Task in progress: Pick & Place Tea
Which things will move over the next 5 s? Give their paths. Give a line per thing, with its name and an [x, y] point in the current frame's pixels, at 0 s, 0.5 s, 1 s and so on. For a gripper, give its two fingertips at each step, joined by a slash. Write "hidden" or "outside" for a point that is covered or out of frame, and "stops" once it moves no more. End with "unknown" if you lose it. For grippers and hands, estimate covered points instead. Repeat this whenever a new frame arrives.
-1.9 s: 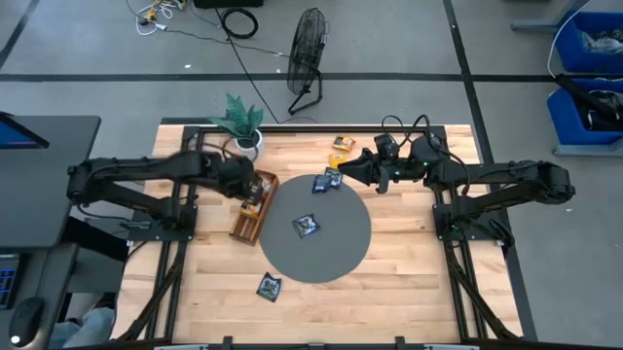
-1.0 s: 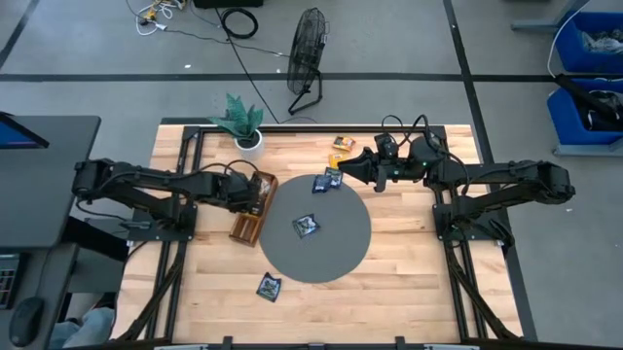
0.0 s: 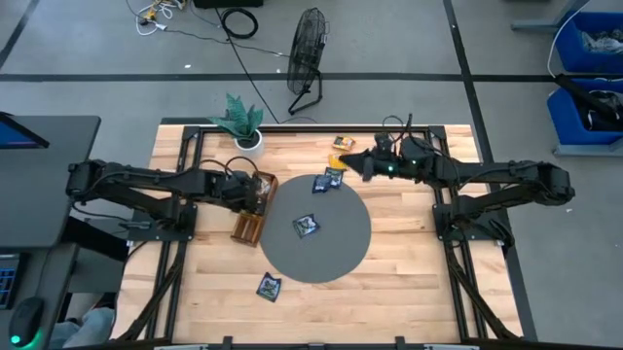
orange tea packet: [343, 143] [343, 143] [343, 143] [343, 143] [343, 143] [343, 143] [331, 148] [316, 155] [301, 161] stops
robot's left gripper: [251, 205]/[259, 207] [248, 191]/[258, 193] [255, 181]/[264, 182] [260, 179]/[268, 181] [260, 179]/[268, 181] [260, 179]/[268, 181] [265, 166]/[272, 167] [274, 151]/[279, 153] [290, 162]/[294, 163] stops
robot's right gripper: [339, 158]/[341, 156] [348, 130]/[353, 129] [345, 137]/[357, 140] [346, 140]/[355, 144] [345, 144]/[354, 148] [349, 146]/[349, 147] [334, 137]/[334, 137] [307, 157]/[307, 156] [305, 165]/[305, 165] stops

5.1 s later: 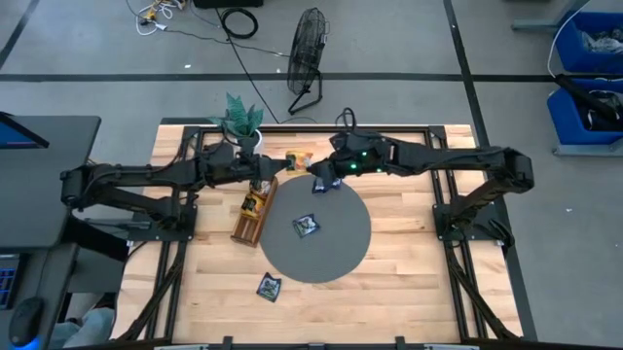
orange tea packet: [299, 161] [276, 178] [261, 193] hidden hidden hidden hidden [254, 203] stops
robot's left gripper: [291, 162]/[291, 162] [263, 178]/[263, 178] [254, 194]/[254, 194] [251, 201]/[251, 201] [254, 205]/[254, 205] [260, 207]/[260, 208] [248, 204]/[257, 209] [247, 190]/[257, 195] [266, 181]/[276, 185] stops
robot's right gripper: [307, 169]/[311, 166] [331, 166]/[339, 160] [332, 165]/[340, 159] [331, 168]/[339, 161] [331, 167]/[339, 161] [331, 168]/[339, 161] [332, 168]/[340, 161] [338, 154]/[348, 149] [338, 153]/[348, 150] [337, 159]/[347, 155] [339, 162]/[348, 160]

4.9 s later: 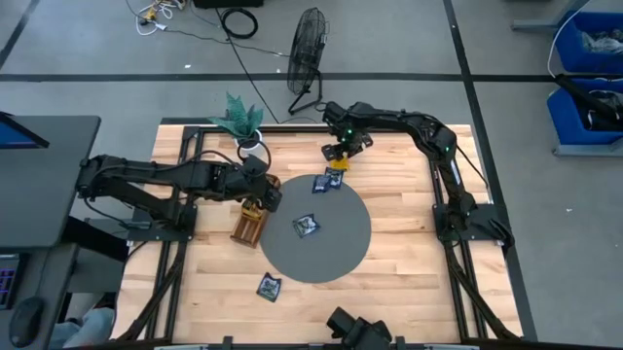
yellow and orange tea packet: [339, 161] [340, 163] [342, 164] [344, 164] [344, 164] [344, 165] [345, 164] [338, 154] [327, 138] [315, 122] [309, 118]
robot's left gripper: [269, 182]/[278, 188] [269, 181]/[278, 188] [269, 181]/[278, 188] [272, 181]/[281, 187] [275, 180]/[284, 186] [275, 180]/[284, 186] [275, 181]/[284, 187] [276, 180]/[285, 186] [294, 168]/[301, 174] [303, 146]/[304, 147] [292, 117]/[284, 112]
robot's right gripper: [338, 162]/[348, 158] [346, 162]/[348, 161] [349, 155]/[349, 155] [337, 157]/[343, 153] [339, 163]/[350, 156] [344, 166]/[354, 159] [347, 162]/[348, 162] [341, 139]/[341, 139] [317, 107]/[317, 107] [314, 113]/[314, 113] [317, 102]/[317, 102]

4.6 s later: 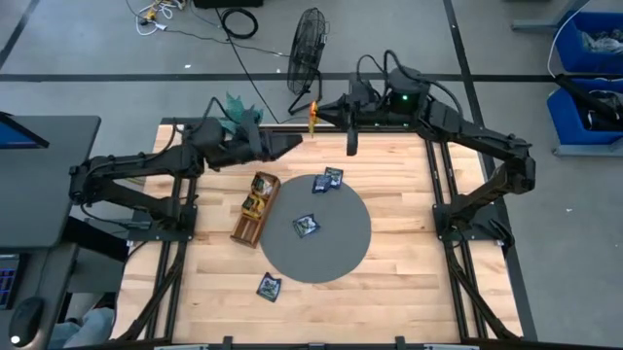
yellow and orange tea packet: [312, 119] [308, 118] [303, 117] [299, 117] [297, 118] [297, 136] [285, 175] hidden hidden hidden hidden
robot's left gripper: [302, 141]/[301, 138] [292, 116]/[283, 111] [302, 122]/[290, 116] [299, 121]/[289, 118] [294, 118]/[294, 118] [292, 130]/[292, 130] [280, 174]/[280, 174] [264, 192]/[264, 192] [252, 199]/[252, 199] [256, 203]/[257, 203] [257, 202]/[257, 202]
robot's right gripper: [313, 112]/[313, 112] [319, 101]/[319, 101] [303, 111]/[303, 111] [300, 111]/[300, 111] [299, 112]/[299, 112] [313, 119]/[313, 102] [336, 135]/[339, 121] [319, 149]/[319, 148] [314, 149]/[314, 149] stops

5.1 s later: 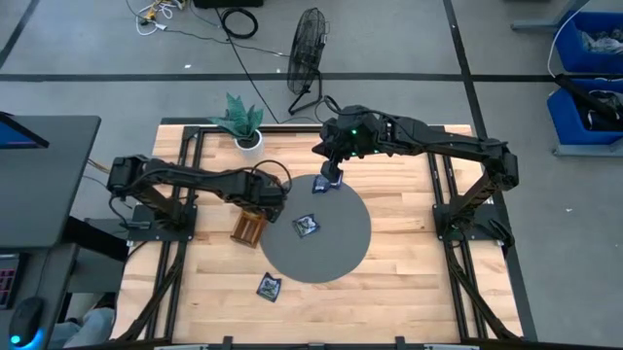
dark blue tea packet: [269, 287] [269, 287] [269, 287] [269, 287] [269, 287] [269, 287] [269, 287] [269, 287] [269, 286] hidden [287, 225]
robot's left gripper: [257, 203]/[257, 203] [260, 206]/[260, 206] [257, 205]/[262, 208] [252, 197]/[263, 206] [266, 207]/[268, 221] [271, 233]/[264, 246] [278, 251]/[271, 264] [278, 274]/[270, 285] [279, 276]/[272, 288] [277, 277]/[276, 279] [280, 248]/[280, 249]
robot's right gripper: [313, 151]/[313, 151] [313, 152]/[313, 152] [312, 152]/[312, 152] [315, 152]/[315, 151] [326, 169]/[327, 168] [345, 204]/[345, 204] [348, 243]/[348, 242] [351, 240]/[351, 239] [349, 240]/[349, 240] [348, 239]/[348, 239] [345, 234]/[346, 234]

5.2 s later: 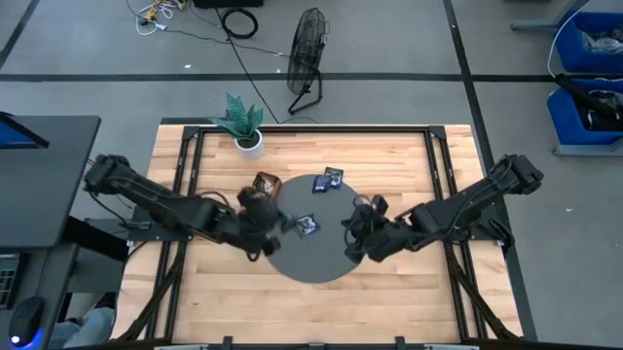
dark blue tea packet: [287, 225] [292, 181] [297, 158] [301, 154] [303, 153] [303, 151] [304, 155] [309, 175] [315, 196] [319, 213] [318, 217]
robot's left gripper: [282, 218]/[282, 218] [285, 172]/[285, 172] [288, 151]/[288, 151] [293, 146]/[293, 146] [298, 147]/[298, 147] [298, 147]/[298, 147] [298, 149]/[299, 151] [291, 161]/[296, 169] [301, 175]/[306, 190] [315, 189]/[318, 206] [327, 204]/[327, 220]
robot's right gripper: [342, 223]/[342, 223] [320, 190]/[322, 186] [306, 180]/[312, 162] [304, 164]/[310, 148] [305, 162]/[309, 149] [306, 156]/[308, 149] [308, 154]/[308, 154] [329, 160]/[329, 160] [331, 196]/[331, 196] [329, 212]/[329, 212] [329, 216]/[329, 216]

